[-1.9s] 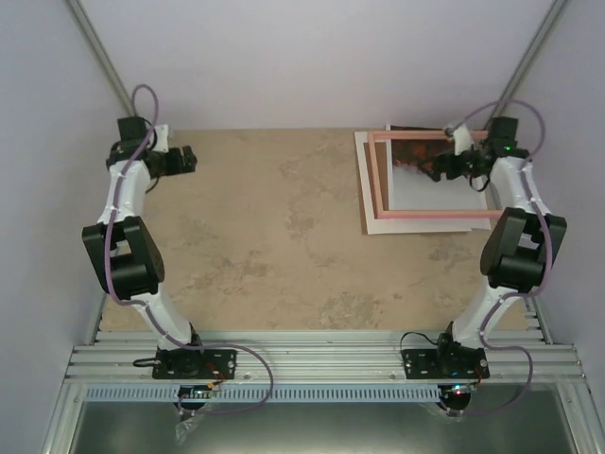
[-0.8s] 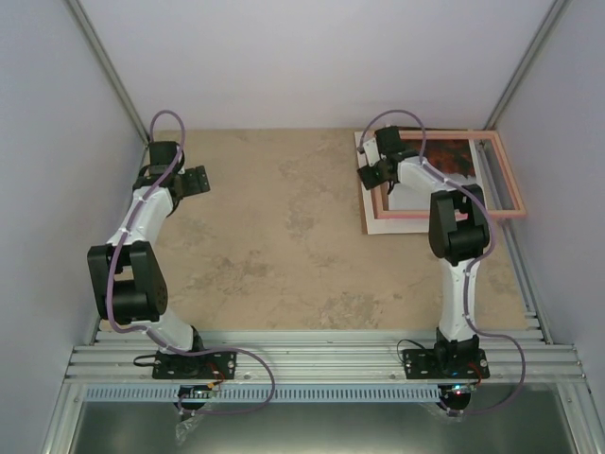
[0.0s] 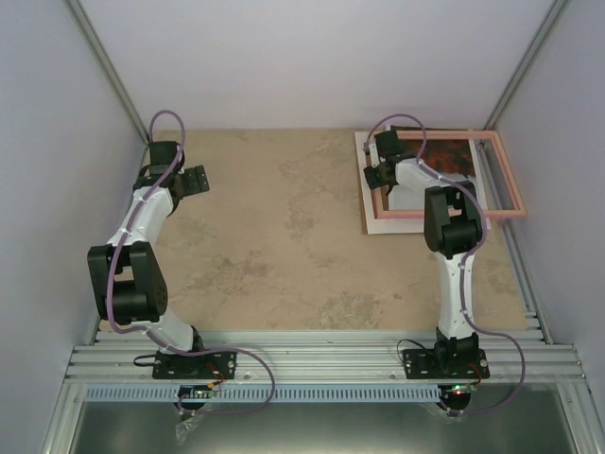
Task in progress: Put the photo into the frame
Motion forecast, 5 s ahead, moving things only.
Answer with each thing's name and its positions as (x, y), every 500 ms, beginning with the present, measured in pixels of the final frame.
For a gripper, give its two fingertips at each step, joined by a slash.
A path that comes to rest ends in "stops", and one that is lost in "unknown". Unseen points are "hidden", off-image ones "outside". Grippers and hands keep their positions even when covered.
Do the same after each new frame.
pink wooden picture frame: (441, 174) (441, 174) (441, 168) (405, 166) (350, 179) (282, 203) (268, 212) (268, 213) (268, 214) (271, 217) (272, 218)
robot's left gripper: (168, 187)/(201, 179) (168, 188)/(201, 179) (165, 189)/(198, 179) (165, 184)/(198, 174) (155, 174)/(188, 162) (153, 176)/(187, 164) (172, 190)/(202, 180) (193, 203)/(218, 197) (208, 209)/(224, 207) (216, 226)/(233, 224) (226, 186)/(255, 188)
robot's right gripper: (369, 179)/(382, 175) (372, 181)/(379, 180) (377, 174)/(384, 172) (359, 181)/(366, 177) (304, 227)/(307, 219) (276, 262)/(275, 254) (273, 272)/(274, 247) (314, 196)/(327, 188) (313, 216)/(323, 212) (325, 231)/(336, 227) (373, 200)/(391, 194)

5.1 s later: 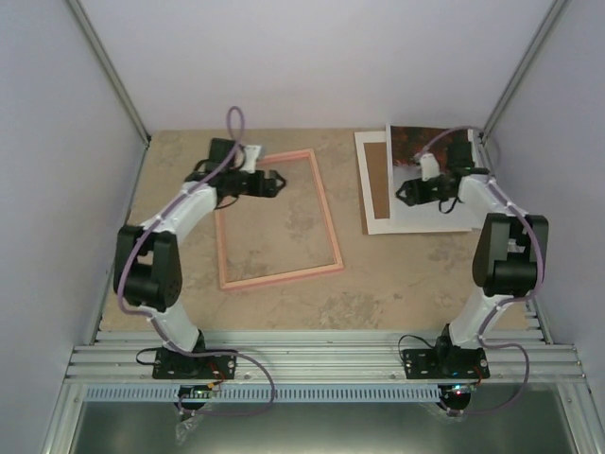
photo of red foliage: (436, 177) (436, 177) (436, 177) (436, 176) (434, 176) (419, 172) (411, 174) (412, 178) (420, 180) stops
clear plastic pane: hidden hidden hidden hidden hidden (415, 175) (385, 174) (341, 178) (295, 198) (283, 209) (283, 212)
robot's left gripper: (260, 181)/(285, 183) (358, 201)/(375, 197) (376, 212)/(390, 204) (383, 218)/(393, 211) (390, 216)/(391, 215) (389, 197)/(389, 197) (354, 187)/(354, 187) (300, 174)/(300, 174) (240, 200)/(240, 200) (243, 215)/(243, 215) (239, 221)/(239, 221)
robot's right gripper: (397, 195)/(415, 190) (440, 200)/(450, 201) (441, 205)/(448, 206) (443, 205)/(448, 206) (443, 205)/(448, 205) (437, 203)/(442, 204) (440, 202)/(445, 202) (453, 203)/(459, 203) (447, 200)/(462, 200) (402, 176)/(419, 177) (349, 196)/(361, 204)

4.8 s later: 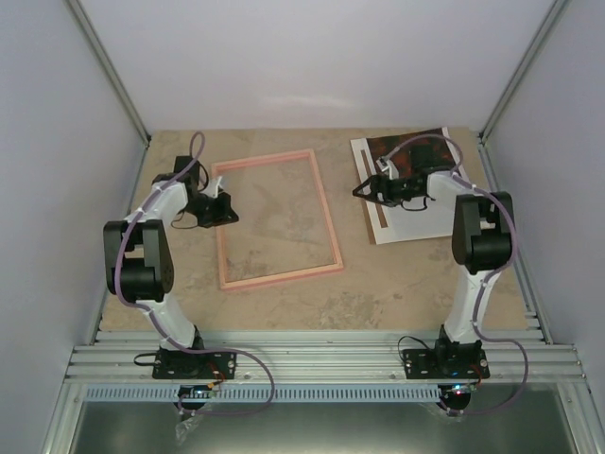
clear plastic pane: (282, 212) (285, 213) (285, 212) (266, 209) (259, 217) (266, 217) (271, 219) (272, 221) (275, 219) (278, 219) (280, 219)
robot's left gripper: (238, 219)/(238, 219) (242, 223)/(242, 223) (242, 224)/(242, 224) (220, 214)/(220, 214) (156, 221)/(190, 215) (165, 226)/(194, 214) (186, 229)/(202, 219) (191, 234)/(205, 223) (194, 235)/(207, 225) stops
robot's right gripper: (354, 192)/(367, 198) (336, 202)/(346, 212) (336, 202)/(336, 203) (304, 193)/(305, 193) (287, 218)/(287, 218) (298, 218)/(298, 218) (306, 214)/(307, 214) (312, 220)/(312, 220) (315, 215)/(316, 215) (322, 217)/(322, 217) (324, 218)/(325, 219)

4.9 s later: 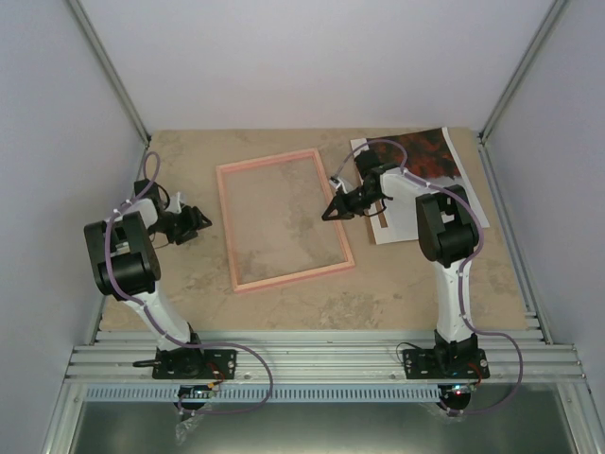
robot's left gripper: (197, 234)/(211, 223) (198, 233)/(211, 222) (198, 232)/(212, 222) (198, 232)/(213, 221) (195, 230)/(211, 219) (206, 227)/(218, 220) (206, 226)/(216, 221) (194, 214)/(213, 208) (209, 188)/(229, 186) (239, 200)/(258, 201) (234, 199)/(255, 200)
robot's right gripper: (324, 218)/(324, 218) (326, 218)/(326, 218) (326, 217)/(327, 217) (322, 216)/(331, 217) (327, 203)/(342, 200) (328, 216)/(339, 215) (329, 238)/(338, 239) (348, 213)/(359, 210) (381, 211)/(397, 194) (364, 213)/(380, 198) (356, 194)/(376, 186)

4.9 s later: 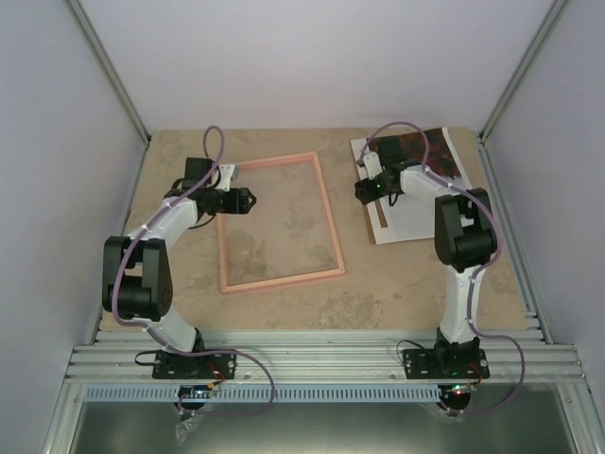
photo of red foliage: (423, 181) (422, 181) (422, 181) (419, 181) (418, 182) (418, 182) (416, 182) (409, 183) (404, 184) (402, 185) (400, 186)
white mat border: (411, 186) (411, 186) (410, 186) (408, 187) (406, 187) (406, 187) (405, 187) (397, 190) (392, 191) (391, 192) (388, 193)
robot's left gripper: (235, 200)/(255, 200) (233, 200)/(254, 200) (232, 199)/(253, 199) (232, 197)/(254, 197) (232, 197)/(254, 197) (232, 197)/(254, 197) (233, 199)/(254, 198) (233, 199)/(254, 198) (233, 200)/(254, 199) (242, 200)/(261, 200) (255, 199)/(274, 200)
robot's right gripper: (357, 195)/(376, 187) (357, 193)/(374, 187) (360, 190)/(371, 187) (357, 185)/(365, 183) (353, 180)/(366, 178) (361, 184)/(371, 186) (355, 185)/(364, 187) (347, 187)/(355, 191) (341, 187)/(352, 188) (343, 191)/(346, 193) (342, 189)/(343, 192)

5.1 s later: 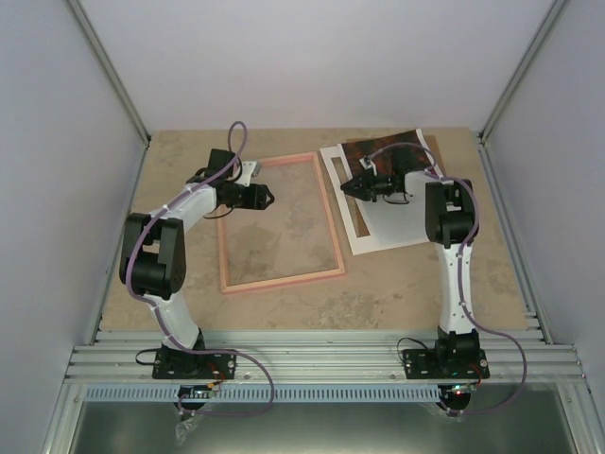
photo of red foliage: (399, 186) (393, 186) (391, 185) (392, 184) (415, 168) (437, 173) (451, 177) stops
white mat border: (387, 193) (380, 194) (378, 193) (380, 190) (391, 162) (374, 150) (349, 151) (325, 166) (326, 169) (322, 178) (299, 202)
robot's left gripper: (255, 199)/(274, 200) (255, 198)/(273, 199) (254, 197)/(273, 198) (253, 198)/(272, 199) (253, 186)/(273, 189) (252, 159)/(274, 161) (238, 150)/(254, 145) (261, 155)/(271, 150) (278, 156)/(284, 153) (281, 158)/(282, 158) (247, 192)/(247, 192)
robot's right gripper: (341, 188)/(342, 192) (334, 189)/(336, 194) (329, 189)/(333, 194) (332, 190)/(332, 190) (346, 150)/(346, 151) (349, 137)/(349, 137) (301, 155)/(301, 156) (284, 168)/(284, 168) (284, 170)/(284, 170) (285, 173)/(286, 173) (317, 186)/(323, 177)

